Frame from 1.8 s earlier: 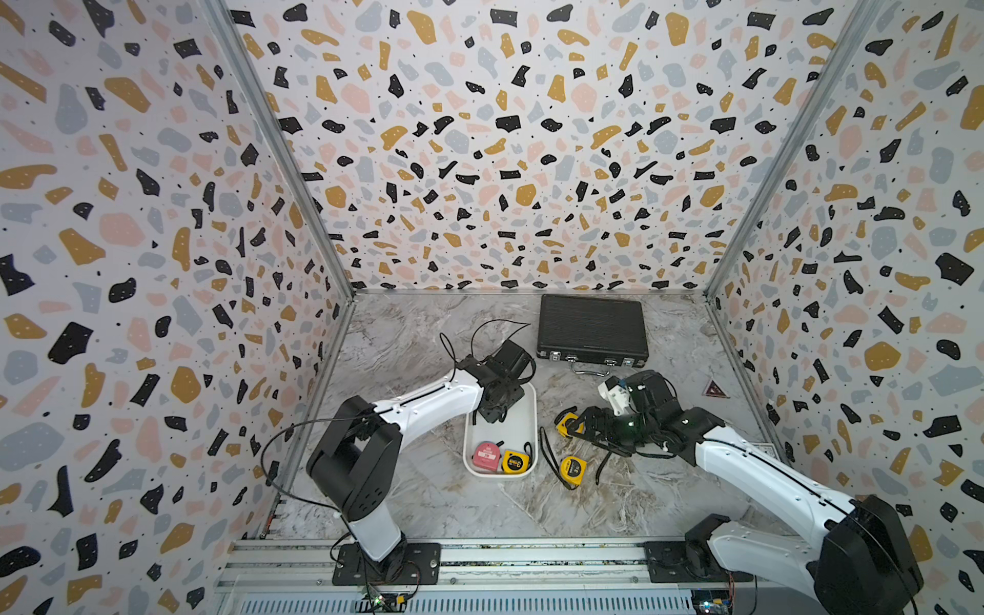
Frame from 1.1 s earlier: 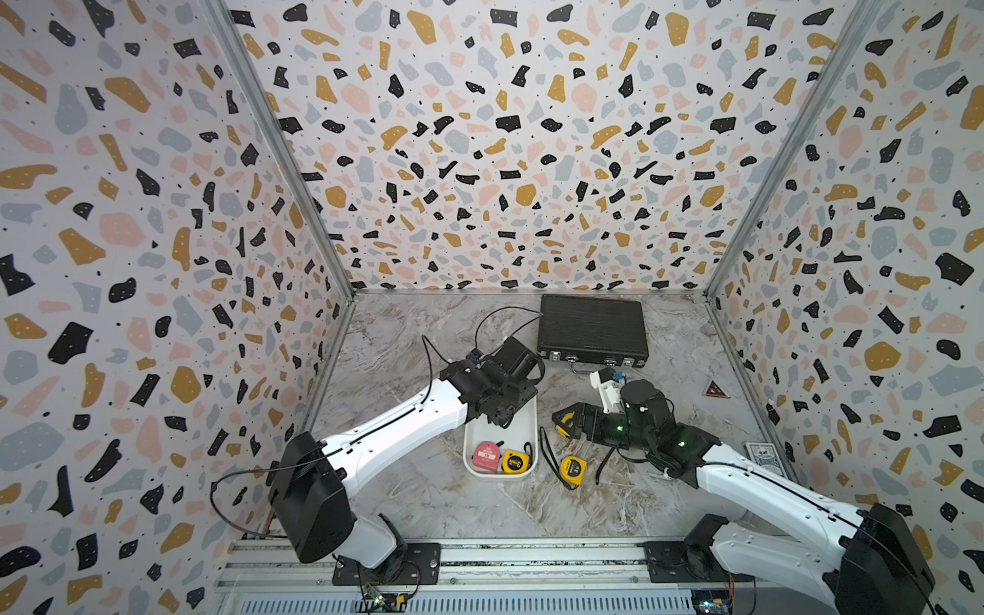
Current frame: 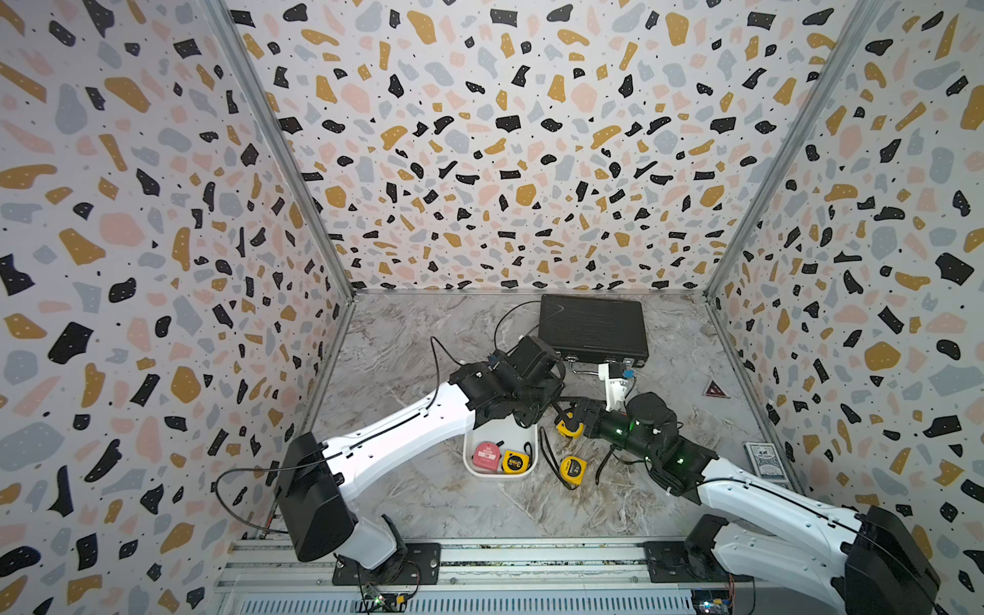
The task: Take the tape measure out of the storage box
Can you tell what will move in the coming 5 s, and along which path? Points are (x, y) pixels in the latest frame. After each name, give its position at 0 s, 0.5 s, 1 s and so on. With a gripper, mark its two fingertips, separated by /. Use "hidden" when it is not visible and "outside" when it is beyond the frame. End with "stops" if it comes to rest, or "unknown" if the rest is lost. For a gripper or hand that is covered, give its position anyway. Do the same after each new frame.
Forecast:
yellow tape measure: hidden (552, 409) (553, 411) (556, 407) (576, 405) (611, 434) (621, 468) (622, 477) stops
robot's left gripper: (546, 403)/(560, 384) (543, 408)/(556, 388) (548, 410)/(561, 390) (552, 410)/(564, 390) (535, 412)/(563, 378) (500, 415)/(535, 390) (492, 418)/(529, 396) (485, 424)/(522, 403) (477, 439)/(518, 424) (481, 446)/(519, 443) (479, 446)/(509, 452)
robot's right gripper: (553, 400)/(569, 402) (548, 400)/(564, 400) (542, 405)/(553, 403) (548, 403)/(552, 401) (572, 404)/(576, 405) (610, 444)/(615, 448) (619, 472)/(624, 479) (615, 480)/(627, 494) (617, 483)/(636, 504) (614, 462)/(637, 481) (612, 459)/(632, 478)

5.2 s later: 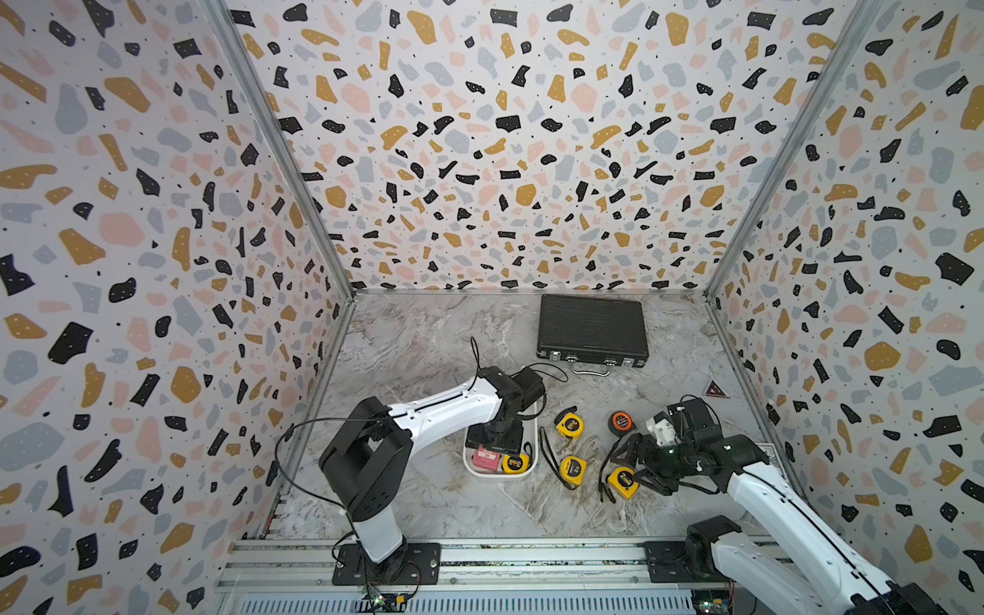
pink tape measure: (486, 457) (486, 457) (486, 457) (486, 460) (489, 460) (502, 429) (528, 408) (547, 404) (559, 402) (562, 399) (556, 394)
robot's left gripper: (479, 447)/(508, 453) (476, 449)/(501, 454) (475, 452)/(503, 457) (475, 456)/(503, 460) (477, 457)/(502, 459) (490, 423)/(517, 418) (517, 411)/(540, 396) (543, 409)/(563, 390) (549, 411)/(568, 392) (537, 413)/(568, 382) (491, 424)/(524, 394)
robot's right gripper: (610, 457)/(630, 476) (608, 455)/(628, 473) (607, 454)/(627, 472) (606, 452)/(626, 471) (604, 450)/(623, 468) (581, 437)/(600, 448) (553, 422)/(572, 424) (545, 409)/(562, 408) (552, 407)/(557, 407) (561, 397)/(565, 398) (553, 393)/(558, 396)

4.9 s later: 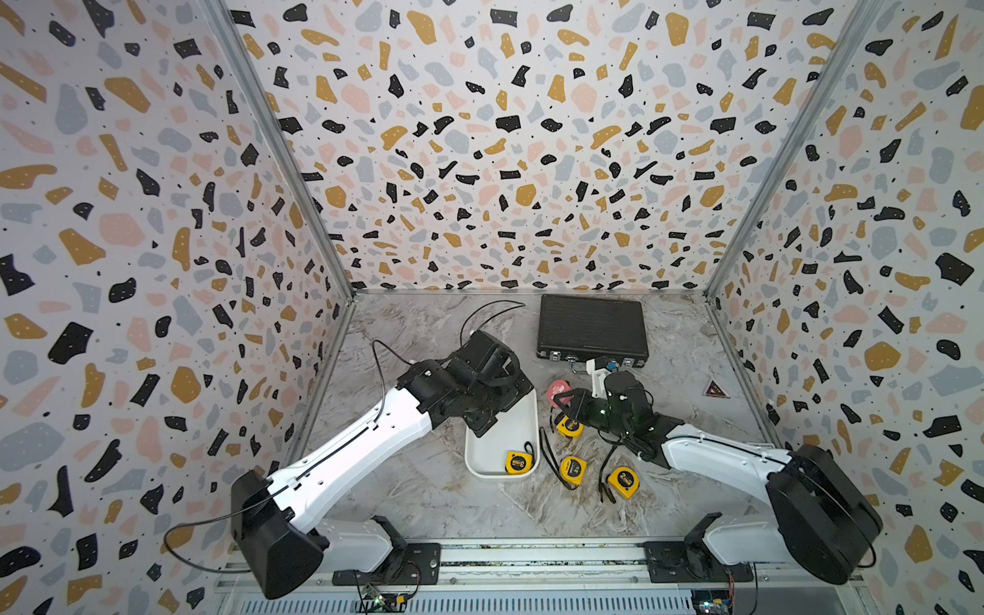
robot's left gripper: (497, 418)/(530, 388) (480, 429)/(513, 398) (474, 436)/(508, 405) (472, 439)/(507, 408) (472, 442)/(507, 414) (480, 450)/(519, 441) (495, 454)/(533, 455) (493, 457)/(530, 462) (496, 457)/(532, 463) stops
robot's right gripper: (555, 395)/(559, 398) (546, 387)/(550, 391) (545, 397)/(549, 401) (542, 392)/(554, 405) (549, 394)/(565, 409) (561, 395)/(578, 411) (569, 399)/(588, 416) (568, 392)/(588, 409) (566, 384)/(586, 401) (564, 378)/(584, 396) (563, 374)/(583, 391)

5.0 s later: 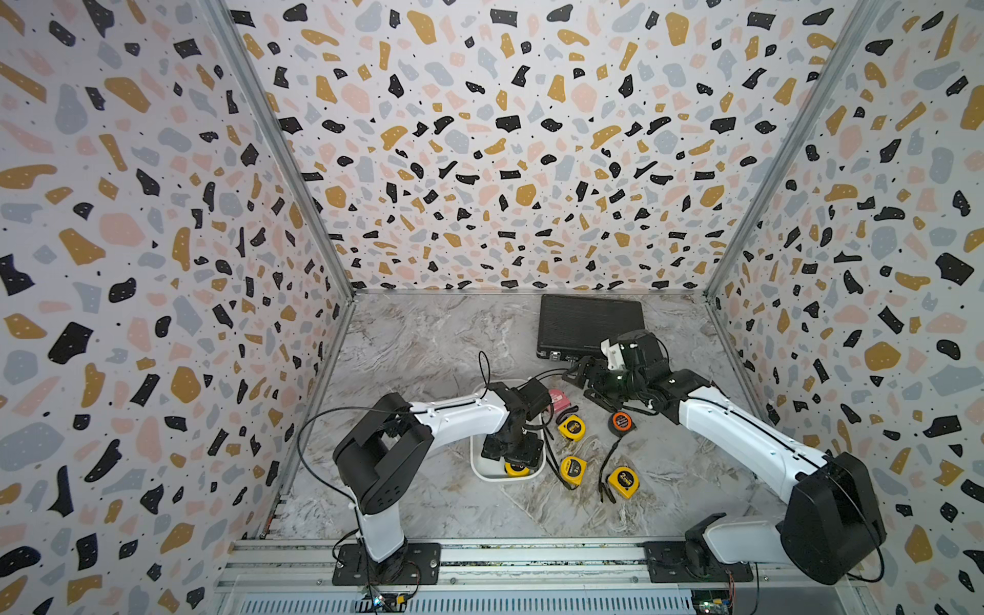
yellow tape measure: (517, 466) (514, 465) (513, 455) (518, 414) (535, 397) (548, 394) (554, 403) (577, 404) (642, 418) (648, 445) (646, 459)
robot's left gripper: (502, 460)/(534, 468) (507, 461)/(529, 466) (502, 453)/(526, 456) (506, 407)/(530, 399) (523, 399)/(544, 386) (541, 397)/(561, 381) (543, 405)/(562, 388) (530, 407)/(564, 380) (514, 415)/(549, 389) (510, 419)/(545, 394) (506, 423)/(541, 397)
robot's right gripper: (563, 374)/(583, 391) (562, 373)/(582, 390) (563, 385)/(582, 400) (558, 408)/(576, 418) (548, 408)/(564, 413) (544, 400)/(557, 402) (549, 398)/(554, 399) (583, 398)/(588, 401) (648, 409)/(653, 416) (650, 442)/(655, 450) (645, 452)/(649, 460)

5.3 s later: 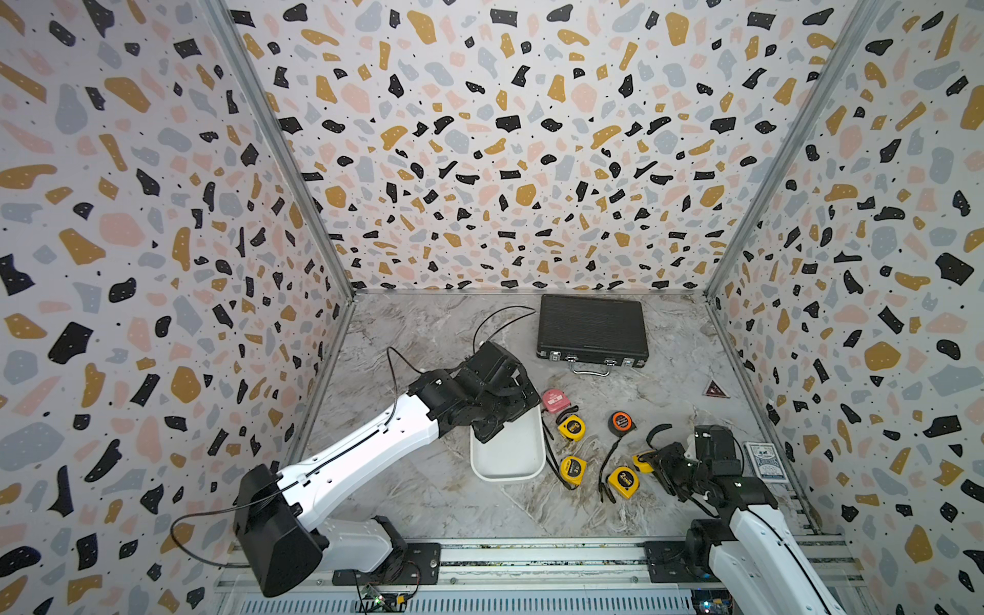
robot's left gripper: (504, 424)/(539, 398) (502, 424)/(537, 399) (482, 417)/(522, 400) (427, 391)/(471, 391) (395, 391)/(438, 394) (390, 387)/(430, 389) stops
robot's right gripper: (645, 455)/(651, 467) (641, 458)/(656, 484) (644, 434)/(670, 464) (647, 380)/(684, 394) (654, 387)/(694, 390) (652, 381)/(691, 383) stops

